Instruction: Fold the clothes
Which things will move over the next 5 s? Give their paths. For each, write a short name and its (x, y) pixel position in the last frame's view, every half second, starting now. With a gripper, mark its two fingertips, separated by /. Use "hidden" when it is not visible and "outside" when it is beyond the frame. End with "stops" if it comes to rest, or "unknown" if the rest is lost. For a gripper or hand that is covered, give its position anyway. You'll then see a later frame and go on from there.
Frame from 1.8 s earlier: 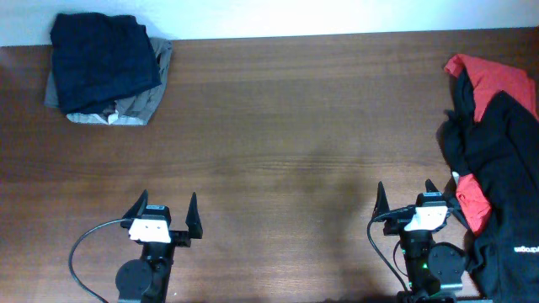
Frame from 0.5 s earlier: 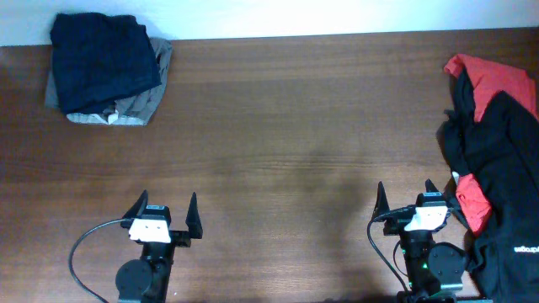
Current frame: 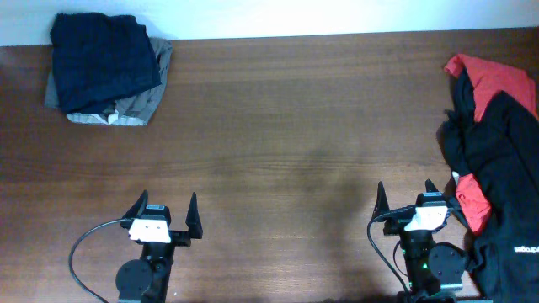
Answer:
robot's right gripper: (382, 183)/(427, 182) (382, 183)/(427, 182) (373, 183)/(416, 176) (366, 187)/(404, 170) (398, 147)/(447, 143) (451, 91)/(499, 104) (436, 127)/(478, 135) (441, 131)/(481, 138) (450, 136)/(476, 143) (460, 141)/(461, 141) (466, 135)/(466, 135)

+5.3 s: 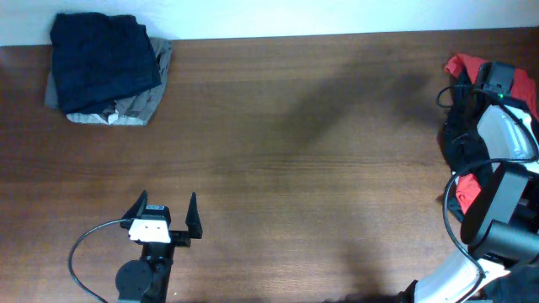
black shirt with white logo: (504, 190) (504, 190) (499, 185) (495, 180) (478, 170) (412, 162) (349, 158) (327, 157) stops
robot's right gripper: (456, 127)/(484, 134) (454, 134)/(474, 139) (472, 142)/(473, 142) (472, 124)/(473, 124) (433, 75)/(433, 75) (331, 65)/(331, 65) (244, 102)/(244, 102) (209, 134)/(221, 129) (313, 71)/(357, 69) (434, 97)/(475, 123) (409, 128)/(440, 156)

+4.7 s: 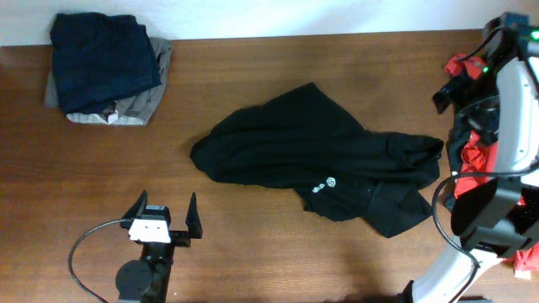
black shirt with white logo: (323, 157) (323, 157) (323, 157) (323, 157) (324, 156) (322, 147) (321, 139) stops
robot's right gripper: (441, 114)/(476, 144) (398, 138)/(426, 166) (391, 141)/(411, 171) (399, 160)/(400, 161) (400, 124)/(400, 125) (377, 60)/(378, 60) (349, 56)/(349, 56) (360, 33)/(390, 54) (388, 37)/(427, 57) (382, 42)/(430, 60) (389, 126)/(439, 148)

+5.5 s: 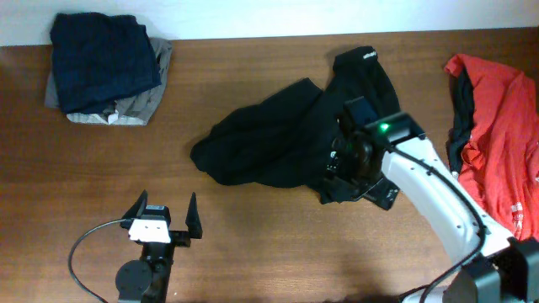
robot's right gripper: (337, 181)/(376, 201) (308, 198)/(341, 204) (301, 201)/(333, 193) (307, 206)/(332, 199) (319, 194)/(328, 191) (316, 197)/(330, 193) (314, 202)/(328, 199) (321, 200)/(323, 200) stops

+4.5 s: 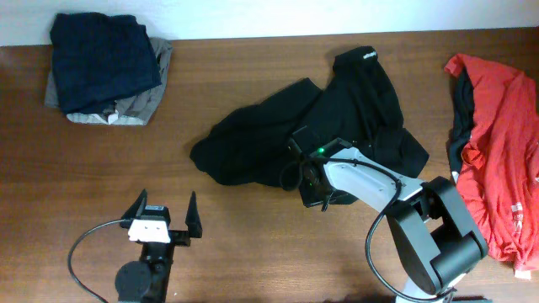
black shirt with white logo: (320, 136) (320, 136) (320, 136) (320, 136) (320, 136) (320, 136) (320, 136) (319, 137) (306, 137) (270, 140) (249, 155)
robot's left gripper: (146, 191)/(191, 192) (147, 185)/(194, 189) (153, 172)/(198, 177) (198, 172)/(232, 174) (186, 176)/(214, 156) (200, 166)/(223, 146) (206, 160)/(221, 146) (213, 153)/(214, 153) (185, 144)/(186, 144) (156, 140)/(157, 140) (109, 125)/(109, 124)
robot's right gripper: (320, 197)/(321, 197) (320, 197)/(321, 197) (320, 197)/(321, 196) (320, 197)/(321, 197) (320, 197)/(321, 197) (320, 197)/(321, 197) (320, 197)/(321, 197) (327, 200)/(327, 199) (327, 175)/(327, 175) (352, 144)/(353, 145) (390, 115)/(391, 116)

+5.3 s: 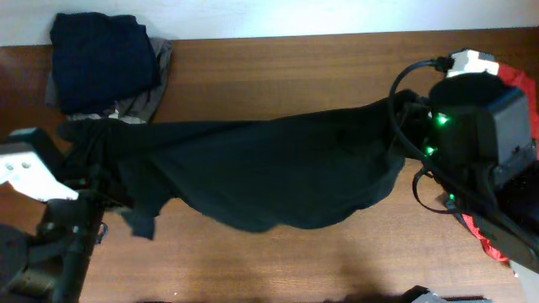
black shirt with white logo: (254, 165) (269, 141) (264, 130) (261, 124) (261, 124) (261, 124) (261, 124) (261, 124) (261, 124) (261, 122) (260, 118)
robot's left gripper: (101, 123)/(102, 123) (144, 78)/(144, 78) (150, 67)/(179, 56) (155, 101)/(193, 94) (148, 138)/(190, 129) (154, 162)/(194, 153) (164, 162)/(201, 152) stops
robot's right gripper: (407, 103)/(408, 103) (371, 70)/(371, 70) (338, 31)/(379, 40) (331, 70)/(372, 73) (338, 110)/(384, 117) (287, 167)/(331, 165) (274, 197)/(303, 189) (259, 226)/(287, 199) (273, 209)/(300, 182) (285, 193)/(314, 170) (304, 179)/(304, 179)

